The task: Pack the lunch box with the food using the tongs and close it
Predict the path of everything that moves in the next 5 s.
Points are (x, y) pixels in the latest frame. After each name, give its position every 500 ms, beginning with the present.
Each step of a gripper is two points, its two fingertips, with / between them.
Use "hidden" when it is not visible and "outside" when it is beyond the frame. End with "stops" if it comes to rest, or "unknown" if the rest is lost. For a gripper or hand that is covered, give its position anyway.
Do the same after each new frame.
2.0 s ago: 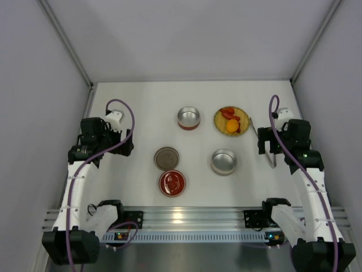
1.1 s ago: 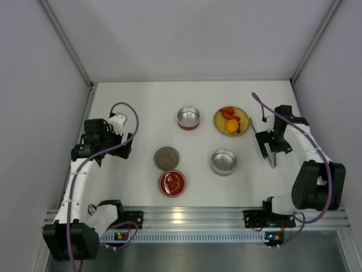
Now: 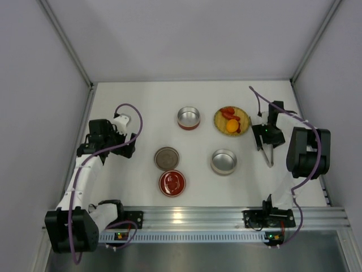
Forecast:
metal tongs: (265, 140) (265, 140) (269, 136) (282, 123) (279, 117) (261, 118) (255, 126) (255, 126) (255, 126) (255, 126) (258, 128)
robot's right gripper: (259, 149)/(273, 147) (260, 148)/(274, 147) (266, 145)/(273, 145) (280, 128)/(286, 127) (277, 123)/(283, 121) (261, 123)/(267, 121) (253, 131)/(259, 128) (254, 132)/(260, 130) (254, 131)/(258, 130) (254, 130)/(256, 129) (258, 132)/(260, 131)

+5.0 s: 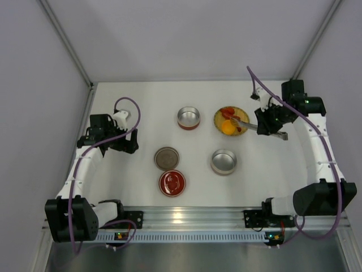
metal tongs: (259, 128) (260, 141) (255, 151) (253, 154) (252, 156) (250, 147) (250, 134) (251, 124) (248, 121) stops
round orange food piece: (228, 128) (229, 143) (225, 157) (224, 161) stops
robot's right gripper: (258, 132)/(260, 131) (261, 145)/(262, 143) (256, 155)/(257, 152) (255, 158)/(256, 156) (254, 162)/(256, 157) (251, 154)/(254, 147) (248, 140)/(254, 134) (252, 129)/(257, 125) (250, 126)/(255, 121) (249, 129)/(254, 124) (251, 126)/(256, 121)

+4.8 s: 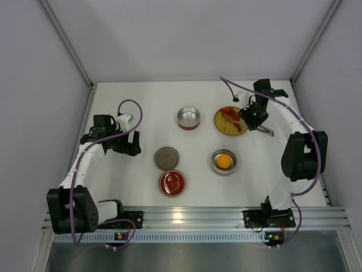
metal tongs: (247, 123) (249, 119) (246, 117) (245, 120) (246, 117) (247, 112) (226, 108) (214, 108) (209, 113) (205, 117) (207, 110)
red sausage: (231, 117) (231, 117) (230, 118) (230, 119) (231, 119) (234, 117) (209, 109) (196, 109) (192, 113) (188, 117) (188, 118)
robot's right gripper: (250, 129)/(254, 125) (254, 125)/(258, 119) (248, 123)/(250, 118) (250, 126)/(252, 121) (251, 125)/(253, 121) (249, 116)/(251, 113) (233, 110)/(236, 107) (206, 110)/(208, 108) (205, 119)/(208, 117) (206, 122)/(208, 120) (205, 119)/(210, 114)

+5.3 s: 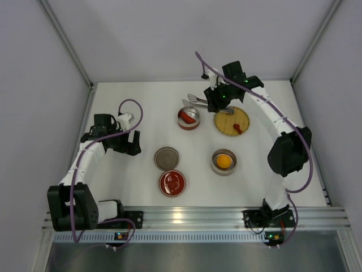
metal tongs: (208, 105) (245, 116) (254, 127) (255, 128) (250, 115) (251, 126) (250, 127) (249, 125) (248, 118) (243, 112) (226, 107)
small dark red drumstick: (238, 129) (238, 129) (238, 129) (237, 128) (235, 127) (234, 126) (234, 126) (233, 124) (233, 120) (225, 112) (205, 105)
robot's right gripper: (209, 111)/(214, 106) (251, 124)/(256, 120) (257, 133)/(262, 129) (256, 134)/(259, 131) (248, 116)/(250, 114) (250, 131)/(255, 127) (249, 132)/(255, 128) (250, 132)/(253, 129) (249, 122)/(252, 120) (243, 115)/(246, 113) (226, 110)/(230, 107)

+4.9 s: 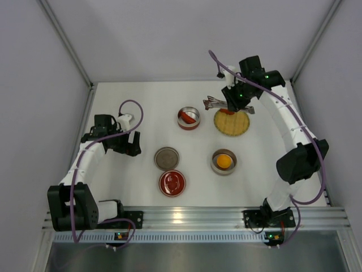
metal tongs: (228, 106) (211, 113) (209, 112) (223, 111) (236, 110) (248, 109) (246, 109) (246, 109) (245, 110) (239, 113) (220, 117)
small dark red drumstick: (207, 104) (191, 112) (191, 113) stops
orange-red chicken wing: (228, 110) (228, 110) (228, 110) (228, 110) (228, 110) (228, 110) (228, 110) (227, 110) (226, 110) (218, 111) (197, 114)
robot's right gripper: (229, 110)/(233, 107) (214, 117)/(217, 114) (213, 117)/(216, 113) (207, 115)/(213, 109) (239, 110)/(245, 105) (249, 114)/(254, 107) (248, 114)/(253, 107) (248, 114)/(251, 109) (248, 114)/(250, 110) (241, 117)/(245, 114) (220, 122)/(224, 120)

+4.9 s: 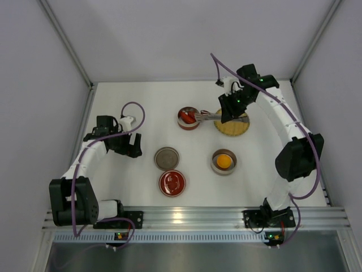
metal tongs: (222, 117) (212, 116) (207, 116) (206, 117) (207, 116) (219, 111) (271, 111) (277, 121) (274, 131) stops
orange-red chicken wing: (199, 114) (191, 114) (188, 115) stops
robot's right gripper: (222, 122)/(226, 120) (212, 121)/(216, 119) (207, 121)/(211, 120) (207, 122)/(212, 120) (207, 122)/(212, 119) (210, 114)/(214, 112) (267, 110)/(271, 110) (274, 125)/(280, 124) (269, 138)/(278, 137) (266, 136)/(284, 134) (259, 123)/(277, 115)

